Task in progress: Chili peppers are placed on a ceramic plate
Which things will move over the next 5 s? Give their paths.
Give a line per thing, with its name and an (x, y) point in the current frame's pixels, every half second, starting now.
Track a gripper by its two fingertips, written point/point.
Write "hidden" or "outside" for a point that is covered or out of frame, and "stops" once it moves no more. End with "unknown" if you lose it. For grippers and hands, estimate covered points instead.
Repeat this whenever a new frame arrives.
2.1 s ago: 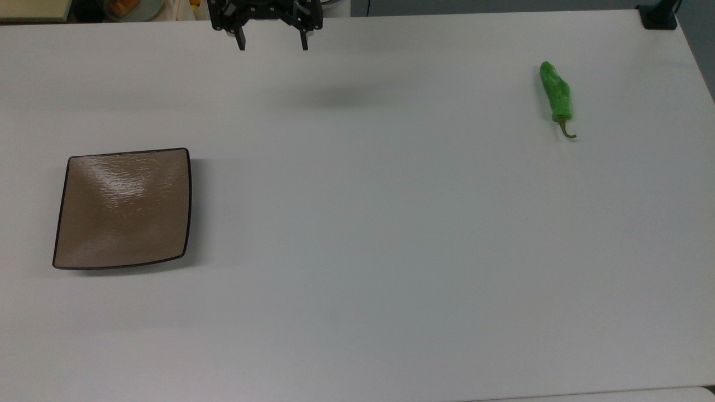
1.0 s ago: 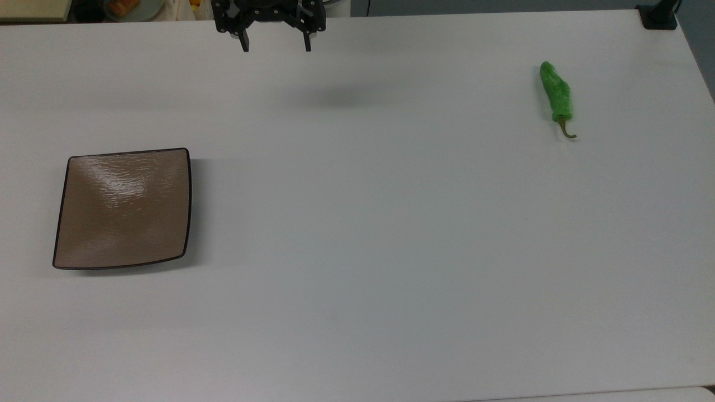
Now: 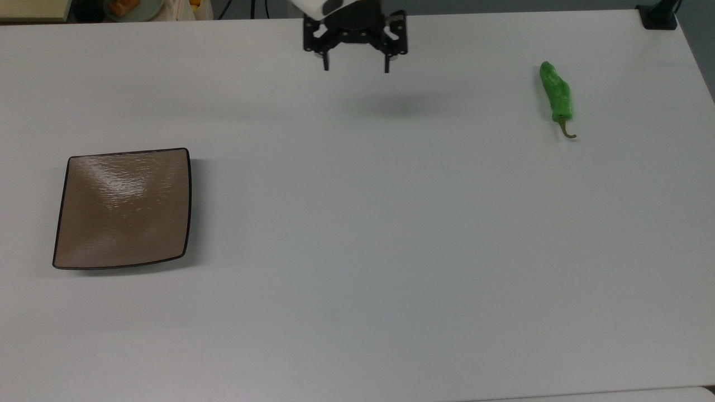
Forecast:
green chili pepper: (557, 95) (557, 95) (557, 95) (557, 95) (557, 95) (557, 95) (559, 96) (564, 99) (565, 106) (529, 119) (453, 134)
gripper: (332, 67)/(387, 68) (409, 56)/(462, 52) (479, 57)/(530, 48) (520, 70)/(569, 60) (535, 78)/(581, 68) (540, 96)/(584, 85) (545, 101)/(578, 92) (555, 103)/(572, 98) (560, 113)/(577, 108) (519, 125)/(537, 120) (440, 141)/(459, 137)

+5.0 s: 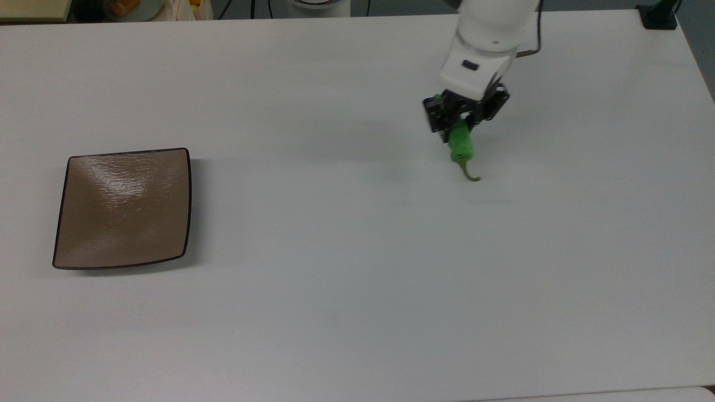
green chili pepper: (457, 133) (355, 157) (267, 161) (176, 184) (133, 191) (131, 210) (127, 218) stops
gripper: (444, 140)/(463, 136) (344, 159)/(365, 156) (256, 162)/(279, 160) (174, 184)/(198, 186) (126, 192)/(149, 194) (114, 193)/(166, 198) (125, 190)/(182, 196) (212, 143)/(266, 144) (261, 89)/(317, 83) (292, 57)/(348, 50) (274, 67)/(332, 63)

